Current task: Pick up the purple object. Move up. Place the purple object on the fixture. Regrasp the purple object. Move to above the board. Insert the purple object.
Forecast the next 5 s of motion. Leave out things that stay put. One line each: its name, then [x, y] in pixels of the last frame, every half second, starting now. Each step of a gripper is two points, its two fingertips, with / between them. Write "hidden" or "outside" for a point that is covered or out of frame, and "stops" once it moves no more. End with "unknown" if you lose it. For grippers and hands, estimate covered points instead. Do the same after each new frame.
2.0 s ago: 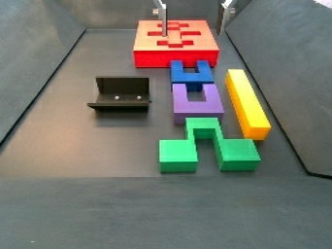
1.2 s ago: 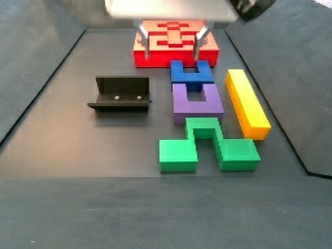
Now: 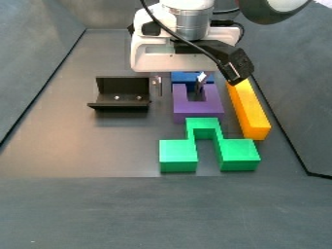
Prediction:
purple U-shaped block: [198, 103] [198, 103] [198, 103] [198, 104] [199, 104] [200, 104] [202, 104] [205, 85] [196, 71] [174, 51] [157, 50]
gripper: [159, 93]/[194, 92] [160, 95]/[194, 95] [160, 96]/[194, 96] [167, 97]/[188, 96] [170, 97]/[186, 97] [171, 97]/[186, 97] [173, 97]/[188, 97] [174, 79]/[191, 79] [165, 65]/[182, 65] [144, 44]/[163, 44] [129, 37]/[148, 39]

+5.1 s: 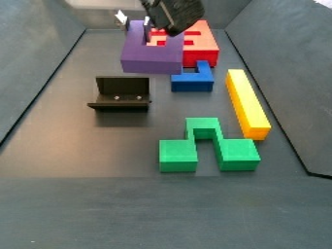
purple U-shaped block: [153, 49] [146, 53] [137, 57] [126, 62] [118, 68] [115, 73] [115, 78] [116, 80] [118, 81] stops
gripper: [127, 37]/[146, 38] [119, 43]/[137, 43] [109, 47]/[127, 47] [100, 46]/[119, 45] [90, 50]/[108, 51] [89, 56]/[106, 56] [89, 61]/[107, 62] [93, 65]/[110, 65] [84, 65]/[121, 66] [83, 65]/[121, 65] [68, 46]/[110, 48]

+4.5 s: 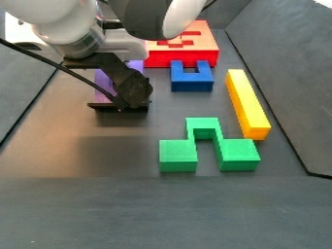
gripper: [83, 65]/[121, 65] [68, 46]/[110, 48] [47, 30]/[94, 34] [35, 42]/[82, 46] [29, 51]/[78, 56] [38, 53]/[86, 57] [62, 50]/[107, 49] [75, 43]/[116, 43] [78, 44]/[118, 43] [78, 50]/[117, 49] [81, 59]/[118, 59]

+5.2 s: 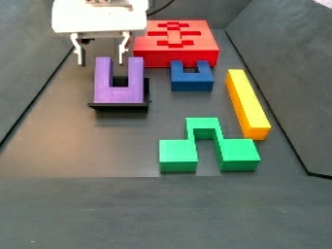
purple U-shaped block: [119, 81] [119, 81] [119, 81] [117, 81] [115, 79] [117, 79] [112, 63] [102, 8] hidden hidden hidden
gripper: [82, 65]/[119, 64] [84, 72]/[120, 71] [82, 75]/[119, 74] [92, 75]/[109, 74] [92, 74]/[108, 74] [92, 72]/[109, 72] [91, 72]/[108, 72] [72, 2]/[92, 1] outside outside outside

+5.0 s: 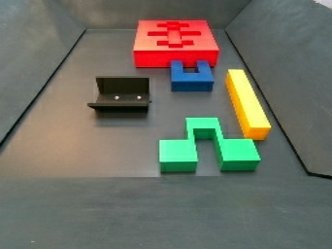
purple U-shaped block: hidden hidden hidden hidden [170, 0] [170, 4] [173, 9] [174, 10] [173, 11] [174, 15] [173, 21]
gripper: outside outside outside outside outside outside [154, 2]/[166, 2] [155, 2]/[167, 2] [154, 3]/[166, 3] [156, 8]/[167, 8] [155, 18]/[166, 18]

